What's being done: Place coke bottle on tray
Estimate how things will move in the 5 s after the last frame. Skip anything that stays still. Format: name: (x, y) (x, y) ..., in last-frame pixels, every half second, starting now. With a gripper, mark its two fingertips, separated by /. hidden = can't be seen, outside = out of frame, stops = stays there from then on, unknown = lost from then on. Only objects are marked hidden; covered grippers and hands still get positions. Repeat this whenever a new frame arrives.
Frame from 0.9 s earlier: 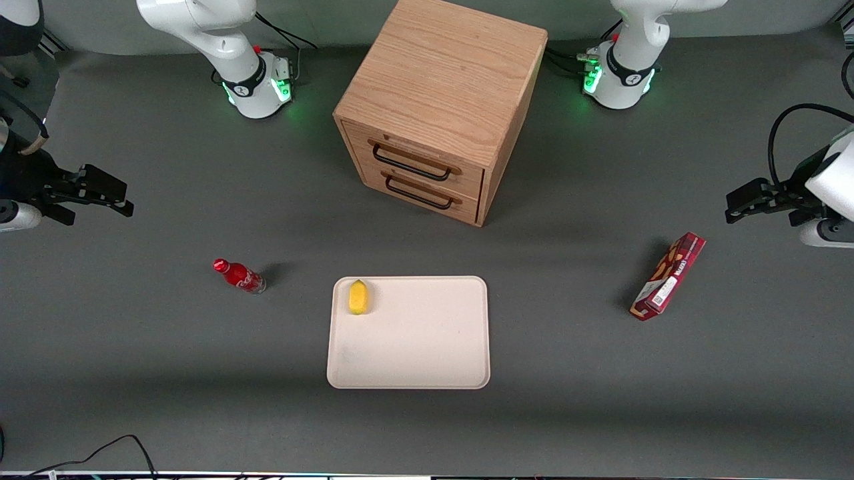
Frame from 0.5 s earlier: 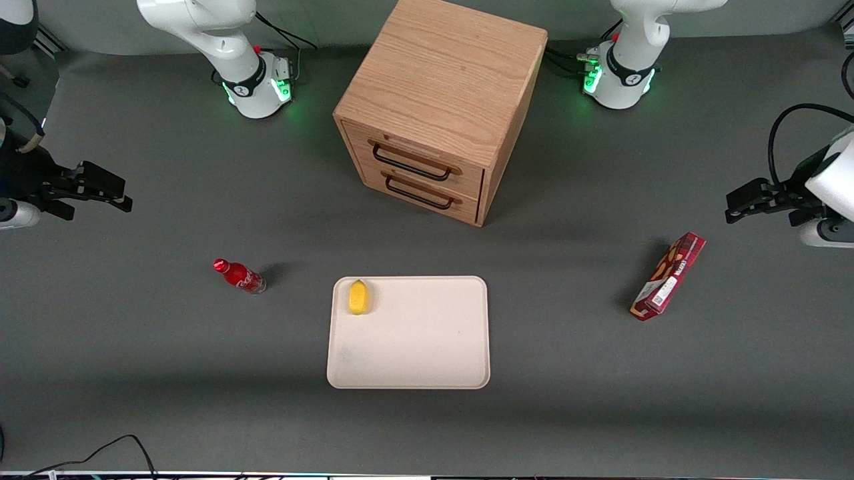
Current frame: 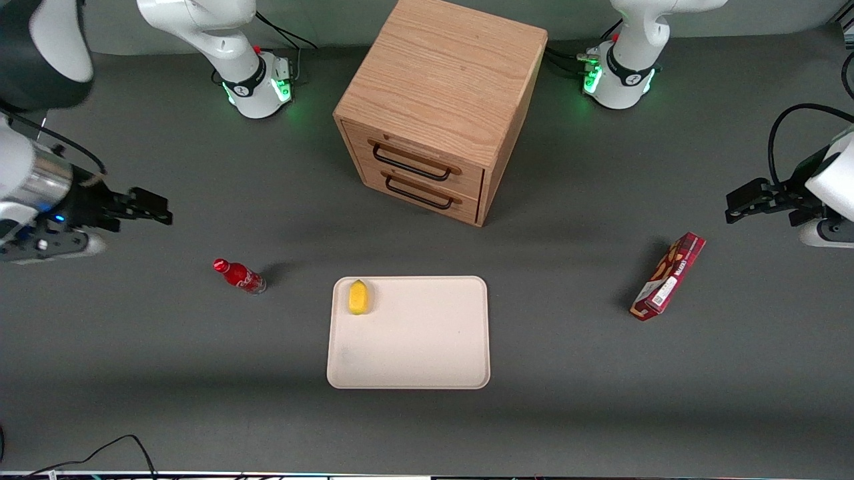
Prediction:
red coke bottle: (240, 276) (240, 276) (240, 276) (239, 276) (228, 272) (217, 269) (191, 258) (197, 263) (294, 314) (342, 343) (345, 353)
left gripper: (166, 203)/(171, 220) (224, 237)/(226, 252) (231, 240)/(231, 255) (236, 242)/(235, 257) (220, 238)/(220, 255) (203, 234)/(205, 253) (170, 220)/(174, 243) (176, 229)/(180, 252) (292, 293)/(290, 311) (349, 323)/(346, 342) (352, 333)/(349, 354)

